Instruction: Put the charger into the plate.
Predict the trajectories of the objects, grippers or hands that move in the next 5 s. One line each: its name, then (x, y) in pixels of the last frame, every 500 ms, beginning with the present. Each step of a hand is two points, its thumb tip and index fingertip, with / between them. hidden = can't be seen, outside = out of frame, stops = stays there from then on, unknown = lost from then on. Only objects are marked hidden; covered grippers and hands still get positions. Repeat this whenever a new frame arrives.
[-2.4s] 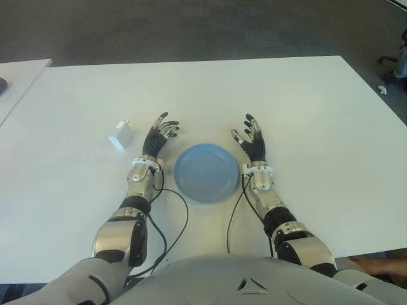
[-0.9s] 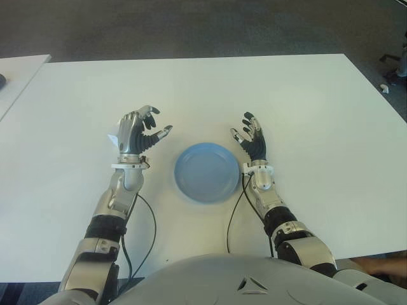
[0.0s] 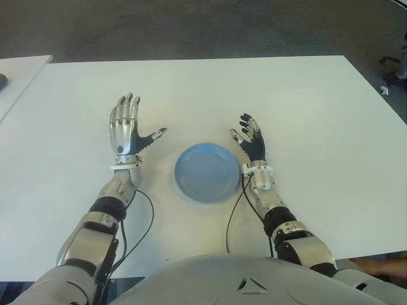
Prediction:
white charger: hidden hidden (120, 135) (120, 135) (120, 135) (122, 132) (128, 129) (133, 126) (137, 124) stops
left robot hand: (167, 129)/(139, 97) (160, 128)/(131, 98) (140, 119)/(103, 97) (133, 115)/(91, 95) (134, 117)/(93, 101) (145, 121)/(113, 108) (155, 121)/(127, 108) (161, 120)/(135, 105) (165, 120)/(141, 105) (165, 121)/(141, 105) (166, 123)/(143, 107)

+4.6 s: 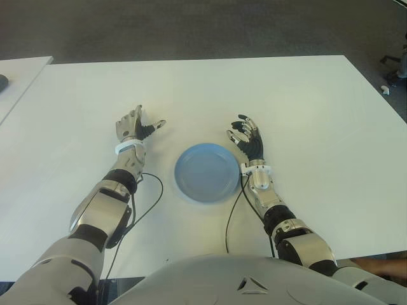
white charger: (137, 124) (140, 124) (143, 128) (147, 131) (149, 132) (149, 131) (155, 123) (163, 114) (174, 114) (195, 129) (208, 152)
left robot hand: (165, 121)/(141, 105) (166, 123)/(144, 108) (166, 130)/(147, 116) (167, 135)/(152, 121) (168, 135)/(153, 122) (169, 134)/(153, 121) (175, 126)/(158, 111) (182, 118)/(166, 101) (192, 119)/(178, 99) (210, 138)/(203, 114) (219, 161)/(218, 135)

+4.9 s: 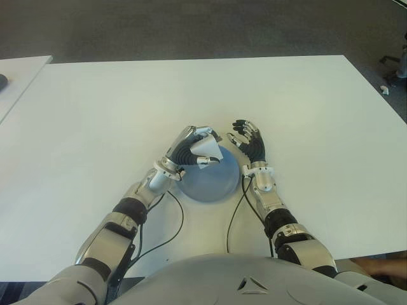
white charger: (207, 151) (213, 159) (219, 167) (223, 172) stops
left robot hand: (219, 161)/(218, 137) (216, 163)/(218, 129) (214, 165)/(219, 121) (210, 163)/(216, 112) (205, 149)/(206, 100) (185, 123)/(177, 86) (170, 122)/(159, 96) (178, 123)/(166, 103) (179, 125)/(166, 109) (179, 126)/(167, 114) (177, 124)/(166, 113)

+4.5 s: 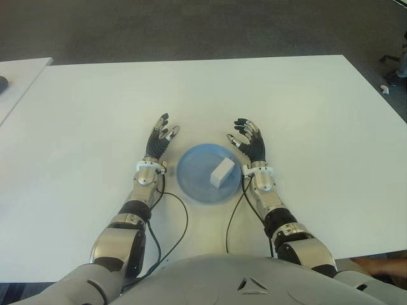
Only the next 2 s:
right robot hand: (228, 135)/(238, 119) (230, 134)/(243, 118) (232, 133)/(248, 116) (236, 129)/(252, 114) (242, 125)/(256, 111)

